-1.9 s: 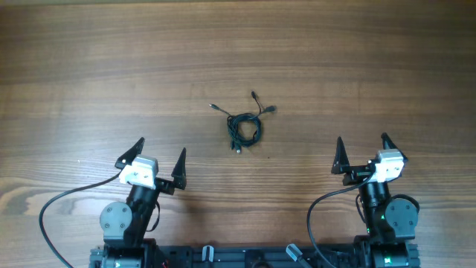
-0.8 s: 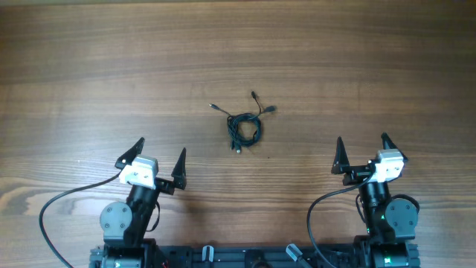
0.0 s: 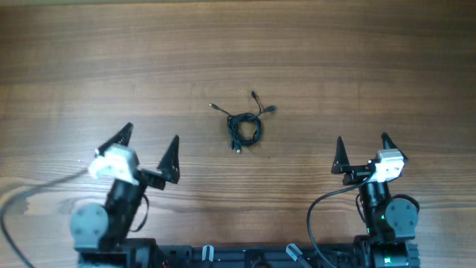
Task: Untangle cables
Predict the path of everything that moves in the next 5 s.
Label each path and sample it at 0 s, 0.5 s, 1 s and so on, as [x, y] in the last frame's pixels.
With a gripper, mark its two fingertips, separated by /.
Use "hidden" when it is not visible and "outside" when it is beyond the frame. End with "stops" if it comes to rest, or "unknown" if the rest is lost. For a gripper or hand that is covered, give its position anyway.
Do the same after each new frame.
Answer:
black cable bundle: [244, 127] [244, 127] [243, 127] [219, 129] [212, 131] [210, 129] [208, 127] [223, 146] [225, 144] [219, 127] [232, 152]
robot's left gripper: [132, 122]/[176, 134] [199, 78]/[233, 83] [225, 122]/[239, 124] [192, 134]/[217, 119] [191, 135]/[206, 128] [193, 130]/[194, 130] [196, 119]/[196, 119] [196, 108]/[219, 137] [198, 154]/[222, 144] [203, 134]/[204, 134] [219, 142]/[219, 142]
robot's right gripper: [340, 138]/[381, 134] [340, 138]/[381, 134] [340, 138]/[381, 134] [340, 138]/[381, 134] [340, 138]/[381, 134] [340, 138]/[381, 134] [340, 138]/[381, 134] [337, 134]/[341, 147] [321, 144]/[331, 162] [314, 139]/[333, 150] [288, 141]/[298, 139]

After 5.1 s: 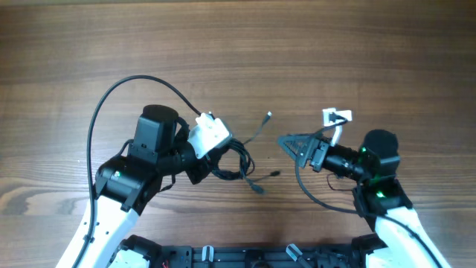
black cable bundle: [235, 159] [228, 150] [221, 143] [218, 144] [231, 145] [244, 147] [239, 160] [217, 138] [218, 131] [227, 133] [221, 138]
robot's left gripper: [225, 146]/[226, 147] [223, 144]/[223, 144] [206, 138]/[207, 138] [205, 139]/[206, 139] [219, 138]/[219, 138] [201, 123]/[235, 140] [214, 137]/[237, 150] [223, 150]/[224, 151] [210, 124]/[210, 124] [218, 131]/[218, 131] [214, 138]/[214, 138]
robot's right gripper: [279, 139]/[287, 137] [252, 148]/[261, 146] [250, 150]/[259, 131] [250, 155]/[260, 139] [247, 156]/[257, 141] [248, 150]/[249, 149] [243, 162]/[244, 161] [239, 173]/[249, 156] [244, 144]/[258, 145] [261, 132]/[279, 141] [248, 166]/[264, 143]

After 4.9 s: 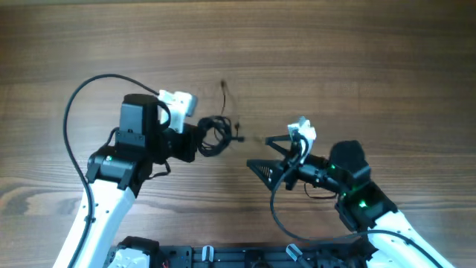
black cable bundle: [216, 133] [242, 159] [242, 156] [241, 162] [242, 164] [243, 164] [243, 164] [244, 163] [247, 160] [237, 147] [226, 137]
robot's left gripper: [203, 131]/[203, 131] [235, 156]/[235, 156] [204, 122]/[223, 129] [219, 144]/[226, 149] [217, 144]/[227, 154] [221, 152]/[231, 161] [217, 145]/[229, 154] [219, 146]/[228, 152] [227, 148]/[229, 149] [188, 113]/[189, 113] [207, 125]/[208, 125]
robot's right gripper: [248, 161]/[266, 141] [246, 163]/[249, 157] [250, 157]/[250, 157] [248, 163]/[248, 162] [248, 164]/[249, 163] [249, 164]/[249, 163] [249, 164]/[249, 163] [249, 164]/[249, 163] [249, 163]/[250, 162] [249, 163]/[253, 156] [240, 153]/[252, 128]

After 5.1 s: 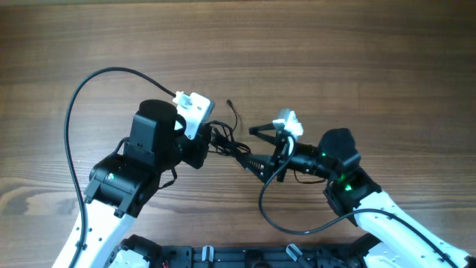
black cable bundle: [227, 138] [228, 145] [232, 148] [233, 165] [233, 181] [235, 163] [233, 135] [233, 132] [231, 146] [226, 158] [213, 145]
robot's left gripper: [209, 127]/[209, 127] [179, 126]/[179, 126] [170, 125]/[203, 126] [199, 134]/[220, 153] [215, 154]/[229, 173] [215, 163]/[215, 163] [166, 135]/[166, 135] [204, 111]/[221, 130] [192, 122]/[212, 132] [242, 134]/[247, 157] [209, 114]/[209, 114]
robot's right gripper: [239, 156]/[250, 131] [244, 147]/[245, 147] [241, 158]/[242, 157] [259, 170]/[259, 169] [258, 178]/[258, 177] [264, 162]/[264, 162] [272, 122]/[272, 122] [262, 143]/[262, 143] [261, 147]/[261, 146] [261, 156]/[261, 155] [253, 148]/[262, 134]

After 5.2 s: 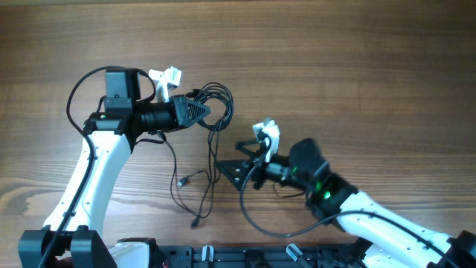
black cable bundle: [207, 140] [234, 139] [250, 142] [248, 150] [247, 158] [245, 162] [244, 163] [249, 165] [261, 140] [272, 114] [270, 111]
robot's left gripper: [208, 110]/[209, 110] [219, 99]/[220, 99] [251, 122]/[251, 122] [229, 115]/[229, 115] [232, 150]/[232, 150] [234, 150]/[234, 150] [235, 148]/[235, 149] [244, 161]/[244, 161] [240, 168]/[240, 168] [237, 124]/[237, 124] [222, 98]/[222, 98]
robot's right gripper: [218, 162]/[237, 144] [237, 149]/[237, 148] [255, 124]/[255, 124] [252, 141]/[280, 130] [249, 120]/[282, 102] [232, 125]/[259, 106] [249, 133]/[273, 110] [253, 101]/[282, 96] [356, 72]/[384, 88] [302, 135]/[318, 161] [283, 128]/[293, 130]

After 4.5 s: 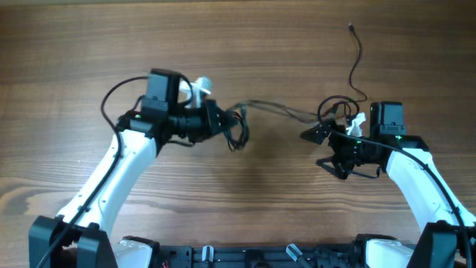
black cable bundle: [272, 114] [270, 111] [268, 109] [266, 95] [262, 101] [260, 102] [264, 114] [238, 120] [219, 126] [215, 130] [214, 130]
robot's left gripper: [237, 124]/[237, 124] [222, 98]/[222, 98] [244, 120]/[244, 122] [234, 102]/[234, 102] [228, 106]/[228, 106] [221, 106]/[225, 102] [214, 117]/[230, 101] [225, 135]/[225, 135] [219, 121]/[223, 122] [143, 121]/[167, 94] [123, 131]/[141, 99]
robot's right gripper: [302, 135]/[318, 161] [283, 128]/[293, 130] [258, 126]/[258, 126] [267, 115]/[286, 129] [247, 119]/[261, 120] [250, 129]/[250, 129] [266, 131]/[267, 131] [284, 124]/[285, 124] [299, 124]/[317, 130] [279, 116]/[295, 124] [214, 111]/[223, 123]

